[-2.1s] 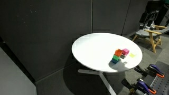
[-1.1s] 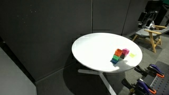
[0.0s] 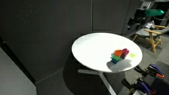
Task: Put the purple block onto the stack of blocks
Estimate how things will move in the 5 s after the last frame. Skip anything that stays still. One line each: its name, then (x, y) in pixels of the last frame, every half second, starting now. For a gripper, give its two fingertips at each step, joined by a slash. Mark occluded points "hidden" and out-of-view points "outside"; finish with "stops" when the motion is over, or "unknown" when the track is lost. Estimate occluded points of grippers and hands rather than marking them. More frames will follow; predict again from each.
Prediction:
gripper: (136, 30)/(129, 31) (135, 32)/(127, 33) (134, 35)/(127, 36) (135, 37)/(128, 39) (133, 40)/(127, 42) (132, 43)/(126, 45) (131, 45)/(125, 47) (131, 45)/(125, 47) stops

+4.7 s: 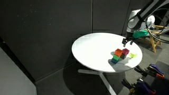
purple block: (126, 52) (126, 52) (126, 52) (126, 52) (126, 52) (126, 52) (126, 52) (126, 52) (127, 49) (127, 46) (125, 43)
gripper: (131, 45)/(124, 47) (130, 46)/(124, 48) (130, 47)/(124, 49) (129, 48)/(123, 50) (129, 48)/(123, 51) (129, 49)/(123, 52) (127, 51)/(124, 52) (127, 50)/(124, 52) (128, 48)/(125, 49) (129, 45)/(125, 46) (126, 42)/(123, 43)

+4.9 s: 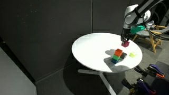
purple block: (125, 44) (123, 41) (122, 40) (121, 41) (120, 42) (121, 44) (121, 46) (121, 47) (120, 47) stops
gripper: (127, 43)/(124, 44) (125, 40)/(122, 42) (124, 39)/(121, 41) (123, 40)/(120, 41) (122, 41)/(119, 43) (122, 43)/(119, 45) (122, 44)/(120, 46) (122, 45)/(119, 47) (121, 46)/(119, 48) (122, 46)/(119, 48) (123, 45)/(119, 48)

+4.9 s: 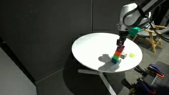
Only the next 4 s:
gripper: (122, 45)/(119, 48) (123, 45)/(119, 49) (123, 43)/(118, 46) (123, 41)/(119, 44) (128, 38)/(122, 41) (133, 35)/(127, 37) (135, 35)/(128, 37) stops

